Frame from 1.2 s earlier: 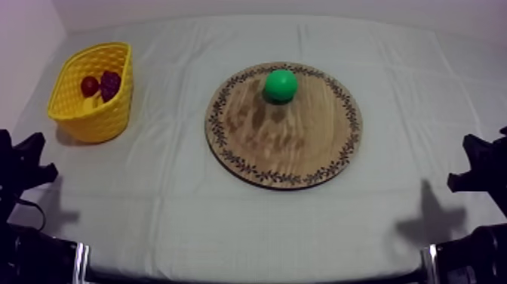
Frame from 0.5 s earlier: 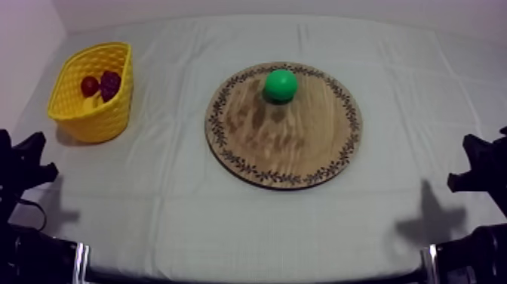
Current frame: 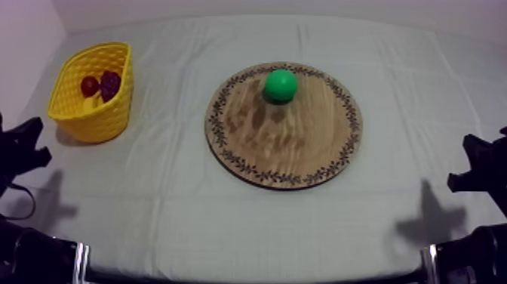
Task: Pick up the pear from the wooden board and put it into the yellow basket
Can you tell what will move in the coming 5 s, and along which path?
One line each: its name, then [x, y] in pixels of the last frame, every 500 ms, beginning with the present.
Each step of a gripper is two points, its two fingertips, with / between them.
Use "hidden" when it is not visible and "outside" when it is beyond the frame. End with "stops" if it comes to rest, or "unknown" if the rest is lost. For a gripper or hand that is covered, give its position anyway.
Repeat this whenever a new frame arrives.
robot's left gripper: [43, 125]/[43, 125] [45, 55]/[45, 55] outside outside outside [282, 22]/[283, 22] [265, 27]/[296, 29] [255, 28]/[297, 32] [249, 54]/[291, 58] [249, 72]/[297, 74] [256, 84]/[300, 87]

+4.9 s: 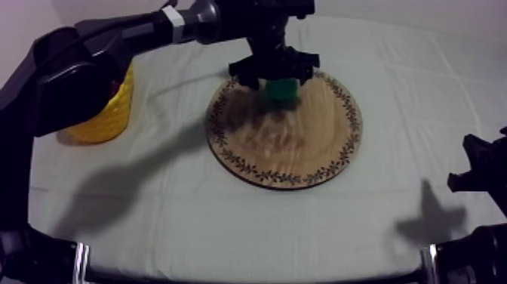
green pear: [281, 86] [282, 85] [275, 75] [235, 32] [157, 36] [97, 71] [83, 118] stops
robot's left gripper: [254, 83]/[299, 85] [263, 87]/[297, 88] [258, 77]/[290, 78] [219, 40]/[256, 37] [126, 24]/[166, 16] [62, 44]/[99, 36] [58, 60]/[93, 53] [39, 69]/[55, 66] [25, 119]/[25, 119] [36, 142]/[36, 142] [37, 139]/[37, 139]

